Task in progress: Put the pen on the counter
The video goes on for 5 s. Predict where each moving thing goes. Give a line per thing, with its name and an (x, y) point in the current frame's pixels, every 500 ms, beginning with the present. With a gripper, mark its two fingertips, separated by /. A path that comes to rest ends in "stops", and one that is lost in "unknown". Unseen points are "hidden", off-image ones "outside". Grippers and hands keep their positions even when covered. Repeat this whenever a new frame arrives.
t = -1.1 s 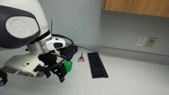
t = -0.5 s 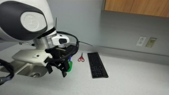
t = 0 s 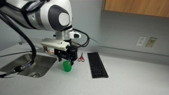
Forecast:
pen with blue cap: (69, 63) (69, 63) (69, 63) (69, 63) (69, 63) (69, 63) (69, 62) (65, 56) (61, 64) (69, 73) (73, 72)
gripper: (72, 65)/(61, 61) (72, 58)/(62, 54) (73, 57)/(63, 53) (71, 59)/(63, 56) (72, 60)/(65, 57) (73, 60)/(68, 59) (72, 58)/(71, 57) (68, 49)/(67, 48) (66, 60)/(64, 59) (74, 68)/(73, 68) (78, 67)/(77, 67)

